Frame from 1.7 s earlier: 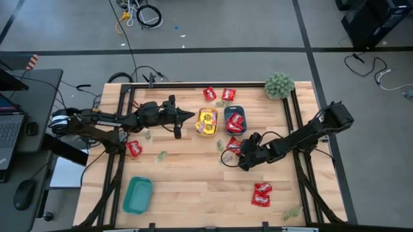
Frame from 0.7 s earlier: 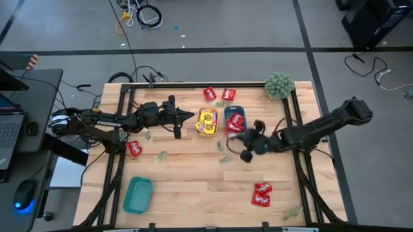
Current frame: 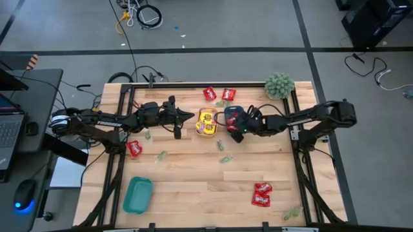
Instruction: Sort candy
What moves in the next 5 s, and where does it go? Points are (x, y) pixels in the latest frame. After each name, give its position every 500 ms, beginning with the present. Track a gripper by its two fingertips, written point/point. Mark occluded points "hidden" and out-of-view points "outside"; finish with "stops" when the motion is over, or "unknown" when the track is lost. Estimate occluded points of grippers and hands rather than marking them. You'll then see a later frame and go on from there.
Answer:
red Skittles packet: (228, 95) (228, 95) (228, 95) (228, 95) (228, 95) (229, 95) (229, 95) (228, 95) (228, 94) hidden (232, 87)
robot's right gripper: (237, 123)/(238, 121) (233, 122)/(239, 115) (232, 121)/(232, 121) (231, 113)/(233, 111) (231, 93)/(237, 90) (231, 94)/(237, 91) (234, 92)/(234, 91) (229, 91)/(231, 90) (226, 98)/(233, 91) (230, 95)/(233, 93) (232, 89)/(233, 88)

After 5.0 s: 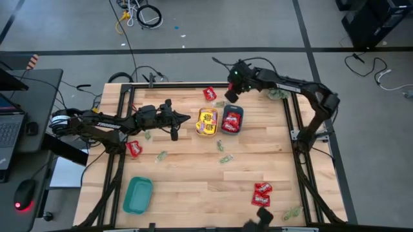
red Skittles packet: (232, 87) (231, 109) (230, 119) stops
robot's left gripper: (191, 117)/(191, 117) (191, 117)/(191, 117) (191, 118)/(191, 118) (192, 108)/(192, 109) (202, 93)/(202, 94) (206, 90)/(208, 95) (204, 90)/(207, 96) (205, 92)/(208, 98) (207, 92)/(209, 98) (206, 93)/(208, 97) (204, 92)/(205, 95)
robot's right gripper: (232, 89)/(233, 88) (231, 115)/(231, 115) (229, 121)/(230, 118) (228, 120)/(231, 115) (233, 111)/(235, 107) stops

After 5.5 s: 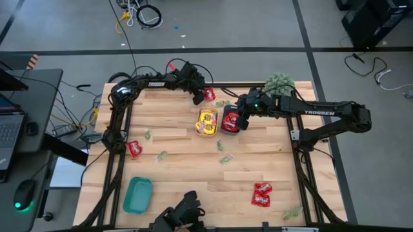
red Skittles packet: (208, 94) (208, 94) (208, 93) (207, 93) (209, 94) (210, 95) (209, 94) (207, 93) (206, 92) (207, 90) (205, 80)
robot's left gripper: (204, 89)/(207, 95) (205, 91)/(207, 96) (205, 92)/(205, 93) (202, 91)/(203, 91) (203, 91)/(204, 96) (203, 90)/(205, 95) (201, 85)/(201, 85) (207, 86)/(207, 87) (204, 87)/(205, 92) (204, 88)/(205, 92) (203, 80)/(203, 80)

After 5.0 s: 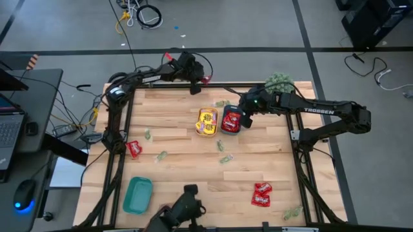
red Skittles packet: (205, 79) (212, 93) (220, 107) (228, 121) (230, 117) stops
robot's left gripper: (203, 79)/(203, 79) (224, 109)/(224, 109) (227, 118)/(227, 118) (228, 116)/(227, 119) (226, 110)/(225, 115) (229, 109)/(229, 109) (211, 107)/(211, 107) (187, 110)/(187, 110) (184, 114)/(184, 114) stops
robot's right gripper: (238, 107)/(239, 106) (249, 115)/(249, 115) (253, 117)/(253, 117) (247, 118)/(248, 116) (245, 117)/(249, 111) (234, 113)/(234, 113) (229, 116)/(229, 116) (229, 118)/(229, 118) (240, 153)/(240, 149) (257, 185)/(257, 177) (260, 193)/(260, 187)

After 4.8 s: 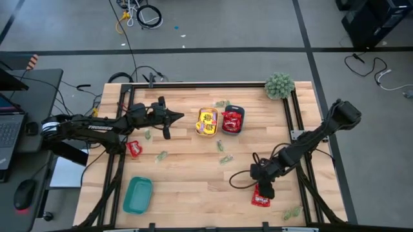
red Skittles packet: (263, 189) (261, 189) (235, 143) (230, 119) stops
red Skittles packet: (261, 200) (261, 200) (261, 200) (261, 200) (261, 200) (261, 200) (261, 200) (258, 196) (255, 190) (242, 155) (231, 118)
robot's right gripper: (258, 190)/(258, 182) (257, 187)/(257, 186) (233, 141)/(233, 141) (229, 122)/(229, 121) (228, 120)/(231, 115) (233, 138)/(234, 130) (247, 178)/(247, 170) (256, 198)/(256, 190) (255, 197)/(255, 197) (237, 144)/(237, 144) (231, 113)/(231, 113)

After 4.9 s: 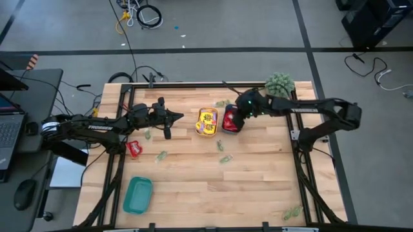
red Skittles packet: (134, 148) (134, 148) (134, 148) (134, 148) (134, 148) (134, 148) (134, 148) (134, 148) (134, 150) (134, 154) (134, 158)
robot's left gripper: (184, 115)/(184, 115) (184, 115)/(184, 115) (184, 115)/(184, 115) (184, 116)/(184, 116) (185, 118)/(185, 118) (179, 122)/(179, 122) (158, 133)/(159, 135) (142, 136)/(148, 142) (137, 141)/(144, 148) (142, 151)/(144, 154) (139, 156)/(141, 159)
robot's right gripper: (232, 113)/(232, 113) (235, 114)/(237, 112) (232, 112)/(233, 110) (225, 119)/(225, 119) (228, 120)/(228, 120) (236, 120)/(236, 120) (237, 115)/(239, 112) (236, 118)/(238, 113) stops

